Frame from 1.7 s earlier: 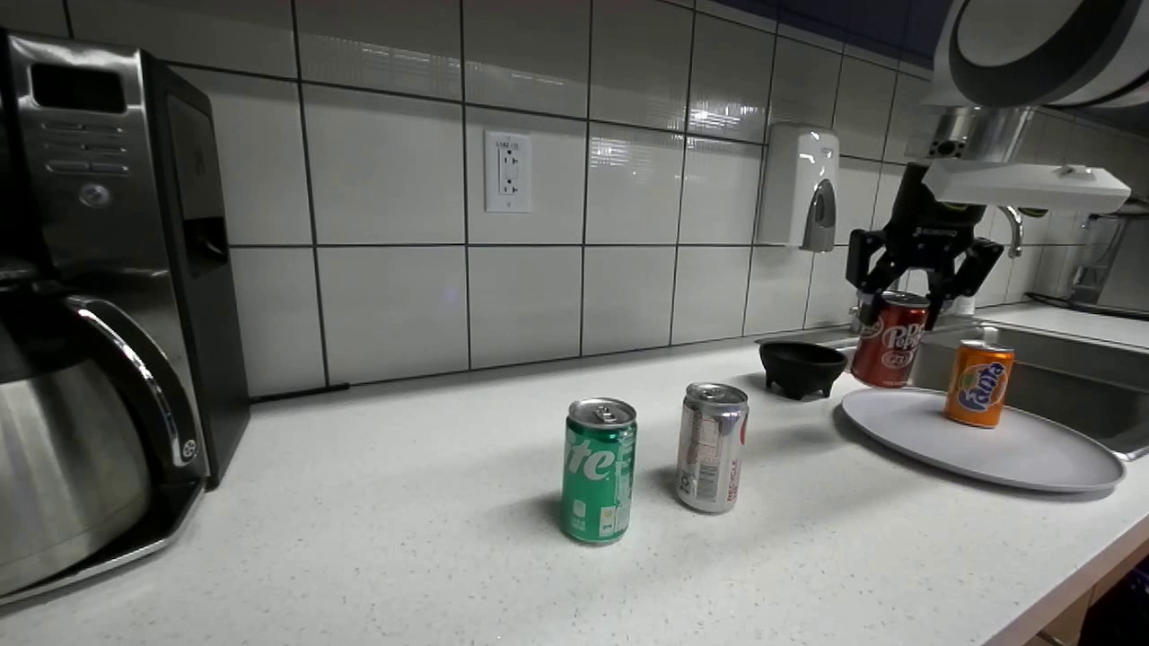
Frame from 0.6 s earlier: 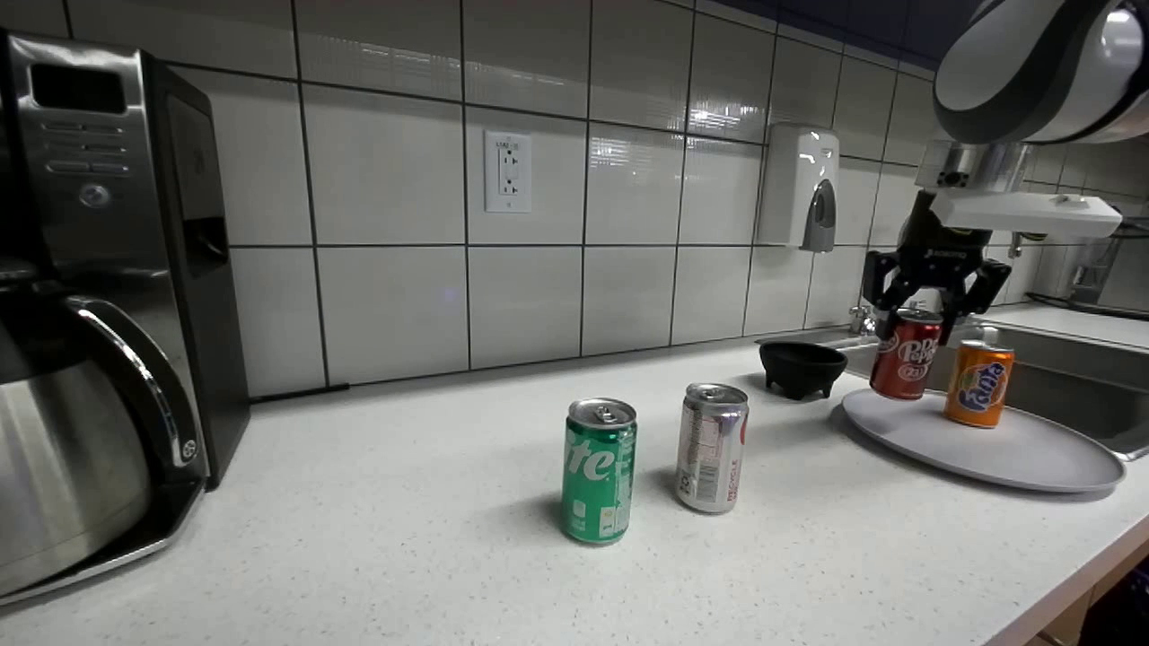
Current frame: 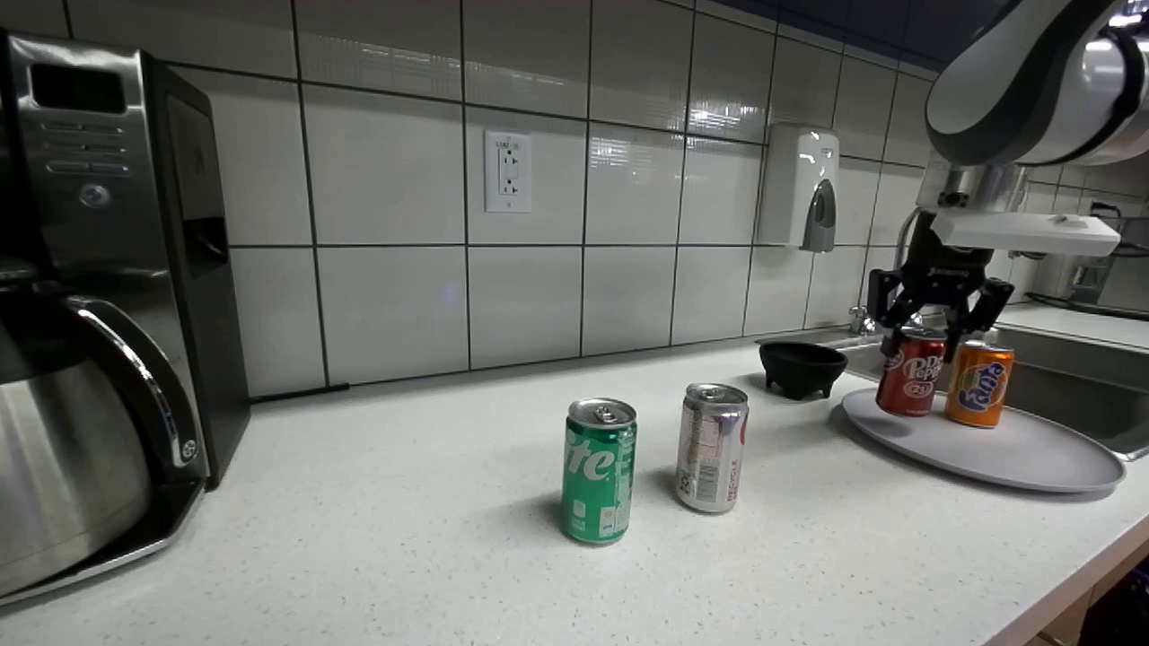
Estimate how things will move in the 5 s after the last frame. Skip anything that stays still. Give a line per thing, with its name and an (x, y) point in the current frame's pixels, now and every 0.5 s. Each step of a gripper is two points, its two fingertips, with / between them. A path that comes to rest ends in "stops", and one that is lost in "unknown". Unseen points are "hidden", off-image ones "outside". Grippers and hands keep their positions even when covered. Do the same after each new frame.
gripper: (940, 360)/(891, 356) (939, 370)/(890, 367) (950, 362)/(877, 356) (935, 338)/(864, 333) (888, 311)/(821, 307) (831, 305)/(765, 301) (779, 303)/(710, 298) (740, 305)/(669, 299) (729, 307)/(656, 300) stops

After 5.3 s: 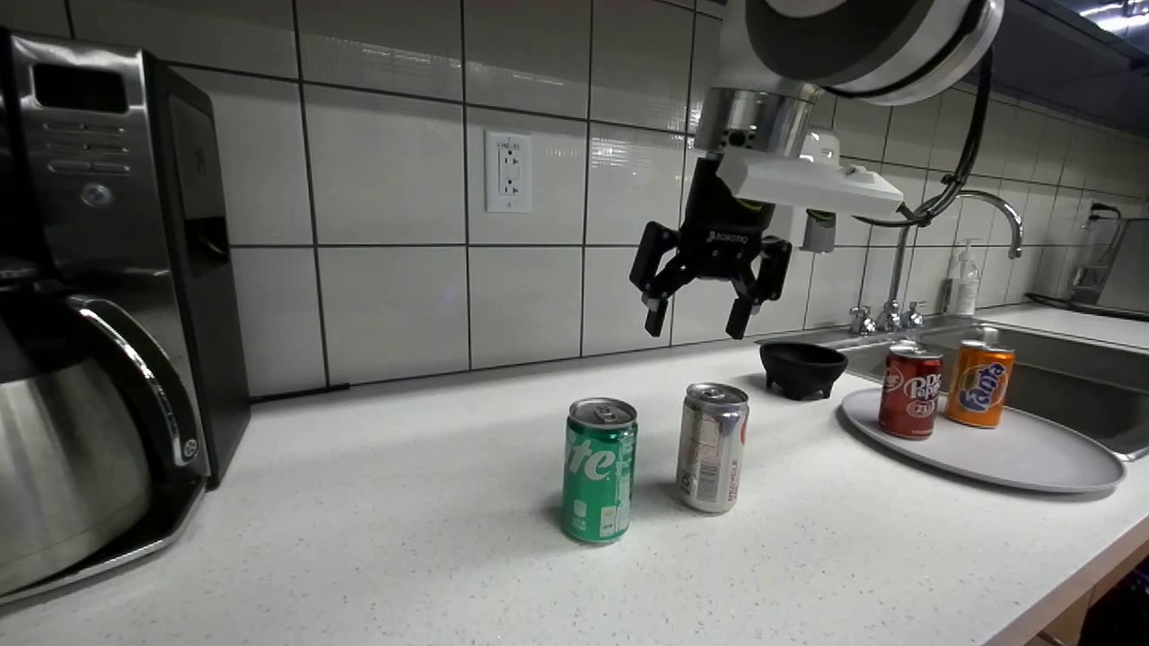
silver soda can: (711, 449) (711, 449) (711, 449) (711, 449) (711, 449) (711, 449) (710, 449) (709, 447) (703, 424) (721, 392) (775, 381)
gripper: (728, 334)/(656, 333) (714, 354)/(640, 357) (723, 366)/(649, 371) (737, 387)/(661, 395) (741, 395)/(665, 404) (744, 400)/(668, 411) (743, 410)/(672, 420) (733, 417)/(682, 425) (727, 397)/(677, 403) (740, 362)/(689, 365) (802, 350)/(750, 352)

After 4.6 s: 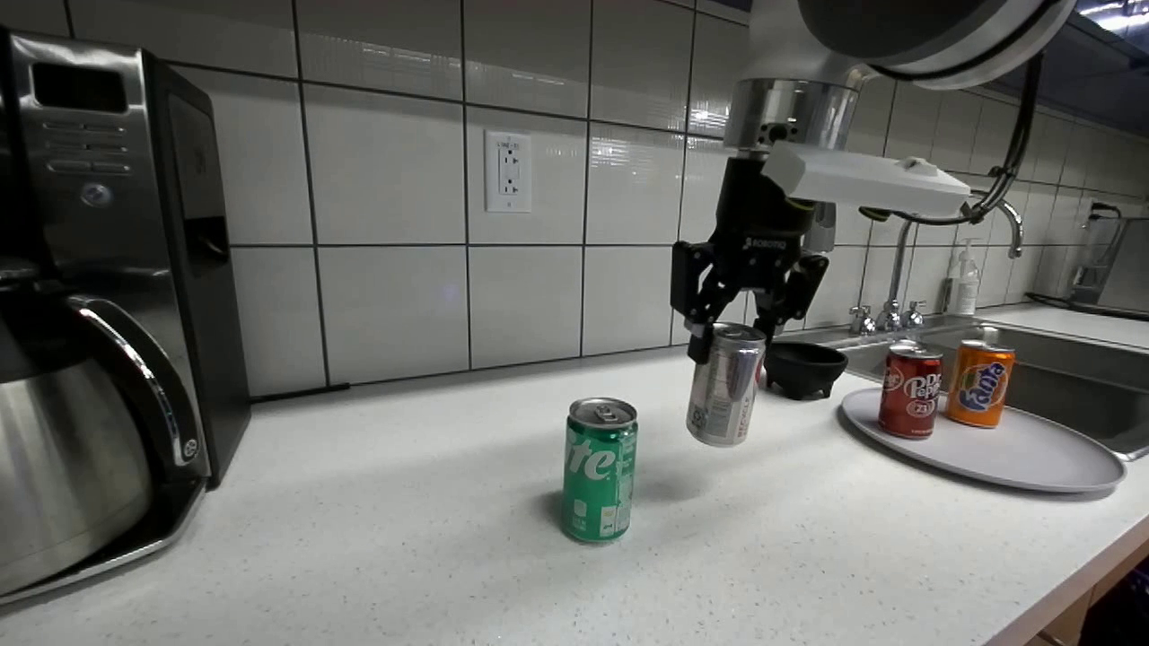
silver soda can: (725, 386) (788, 380) (851, 375) (904, 363) (950, 343) (1010, 336) (1046, 341) (1049, 351) (1053, 361) (1063, 368) (1067, 382)
gripper: (749, 358)/(698, 361) (816, 350)/(764, 352) (884, 347)/(829, 347) (935, 335)/(877, 332) (981, 316)/(920, 310) (1055, 312)/(988, 305) (1094, 314)/(1024, 306) (1095, 328)/(1025, 321) (1092, 341)/(1023, 333) (1105, 350)/(1035, 340) (1111, 367)/(1041, 356)

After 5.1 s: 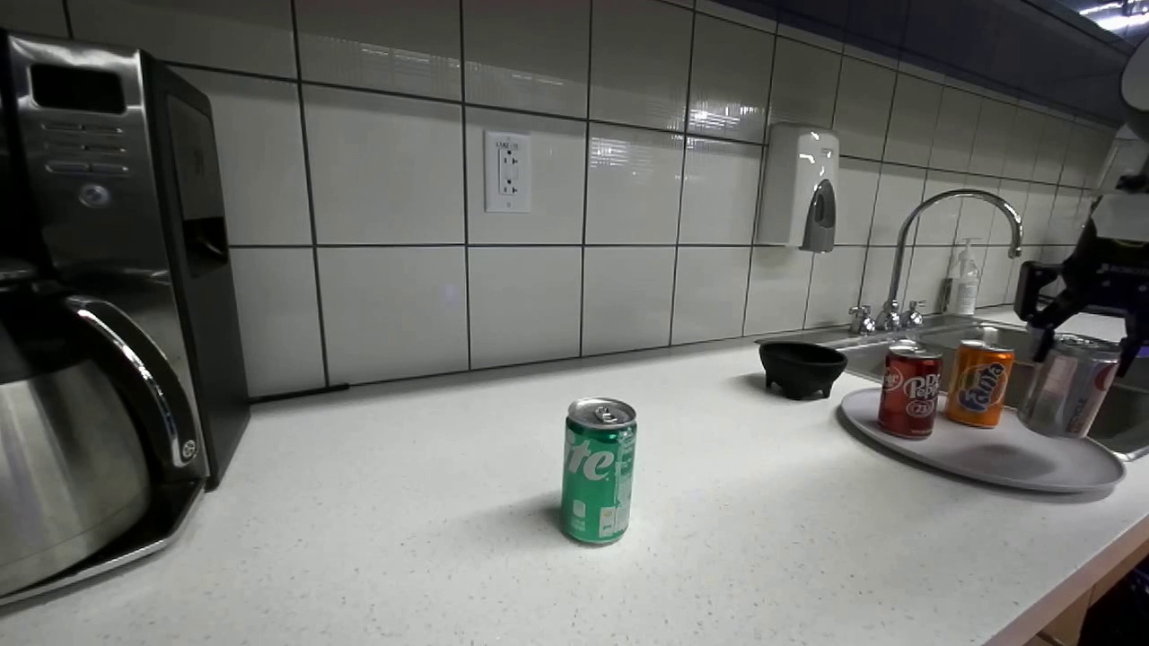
silver soda can: (1068, 386) (1063, 398) (1058, 409) stops
gripper: (1111, 372)/(1040, 361) (1110, 388)/(1040, 375) (1124, 377)/(1023, 360) (1105, 339)/(1007, 327) (1032, 278)/(944, 271) (931, 255)/(853, 249) (839, 243)/(771, 238) (749, 248)/(687, 246) (672, 256)/(612, 258) (623, 262)/(560, 266) (609, 289)/(544, 295)

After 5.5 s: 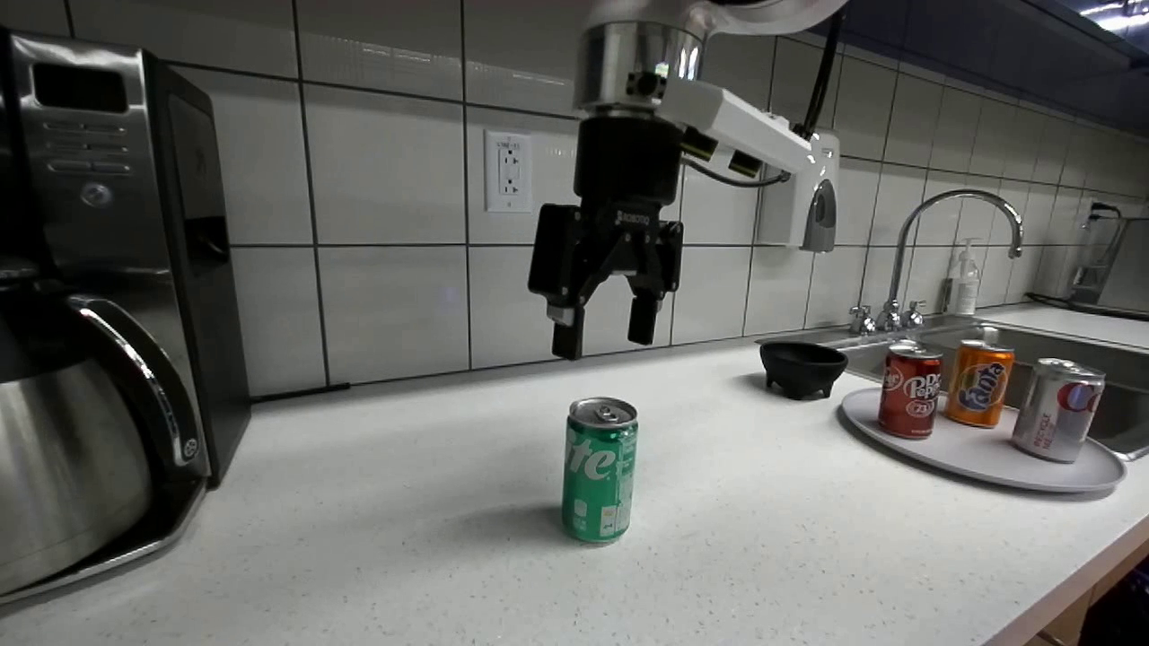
green Sprite can: (598, 472) (598, 472) (598, 472) (598, 472) (598, 472) (601, 455) (608, 428) (614, 400) (675, 386) (753, 377) (828, 377)
gripper: (634, 342)/(571, 357) (639, 378)/(578, 399) (633, 399)/(576, 425) (624, 411)/(570, 438) (620, 419)/(568, 447) (611, 433)/(575, 453) (609, 417)/(573, 435) (626, 368)/(591, 381) (687, 353)/(654, 365) (766, 344)/(733, 354) (845, 344)/(809, 351)

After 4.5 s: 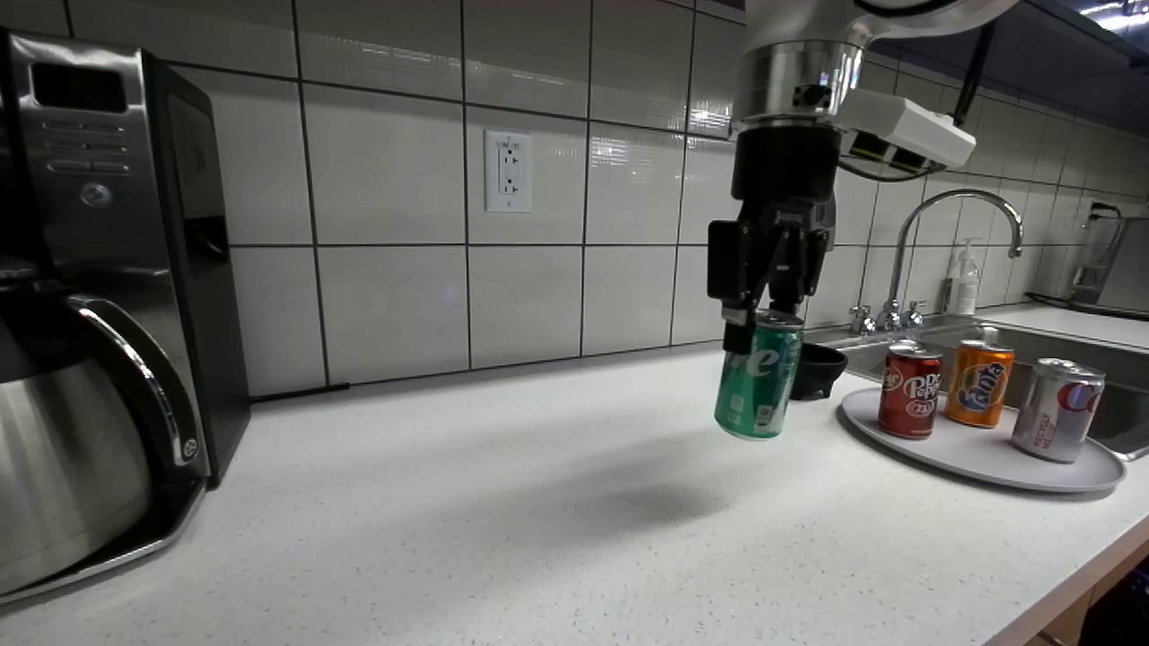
green Sprite can: (758, 377) (833, 377) (898, 372) (941, 369) (980, 365) (1016, 362) (1011, 364) (991, 378) (998, 393) (1004, 403) (1005, 410)
gripper: (771, 344)/(737, 353) (851, 344)/(814, 351) (923, 340)/(882, 343) (979, 340)/(933, 339) (1021, 340)/(968, 338) (1050, 339)/(991, 337) (1045, 341)/(984, 338) (1023, 359)/(965, 357) (1027, 374)/(969, 372) (1036, 381)/(976, 378) (1036, 394)/(976, 390)

